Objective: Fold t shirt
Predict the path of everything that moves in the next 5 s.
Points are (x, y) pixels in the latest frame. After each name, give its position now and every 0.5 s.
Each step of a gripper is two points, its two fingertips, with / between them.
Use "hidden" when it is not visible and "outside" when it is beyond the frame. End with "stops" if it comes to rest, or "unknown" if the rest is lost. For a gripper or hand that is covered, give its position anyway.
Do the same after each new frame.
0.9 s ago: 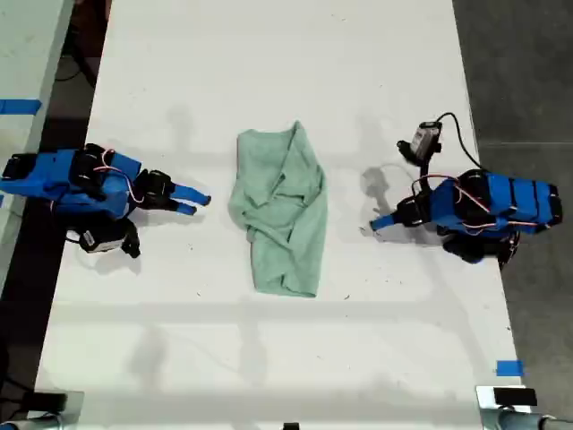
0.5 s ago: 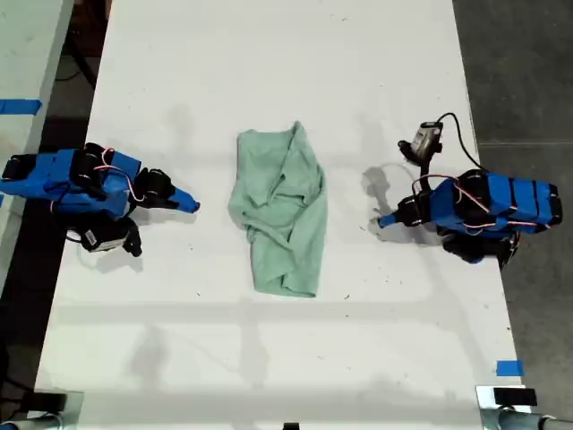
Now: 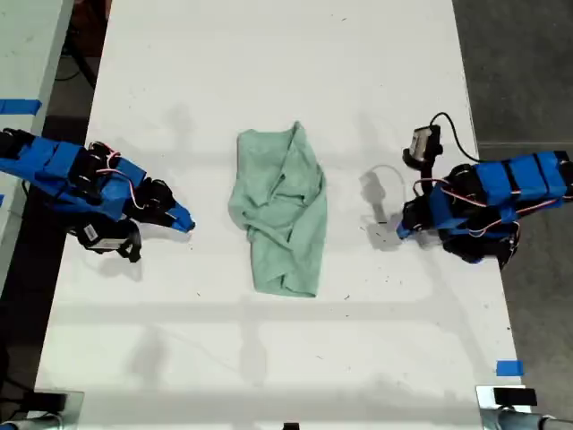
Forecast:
green t-shirt: (281, 209) (281, 209) (281, 209) (281, 209) (281, 209) (281, 209) (281, 200) (279, 180) (278, 172) stops
robot's left gripper: (193, 227)/(193, 227) (247, 256)/(247, 256) (260, 268)/(262, 268) (259, 274)/(274, 275) (259, 271)/(273, 272) (266, 273)/(266, 273) (275, 268)/(275, 268) (271, 183)/(271, 183) (261, 168)/(261, 168) (250, 161)/(273, 160) (185, 143)/(196, 133)
robot's right gripper: (406, 233)/(404, 233) (355, 252)/(355, 252) (327, 267)/(320, 268) (328, 272)/(305, 274) (321, 278)/(302, 281) (315, 280)/(312, 280) (313, 263)/(312, 263) (310, 174)/(309, 174) (315, 156)/(313, 156) (340, 156)/(307, 161) (394, 169)/(370, 165)

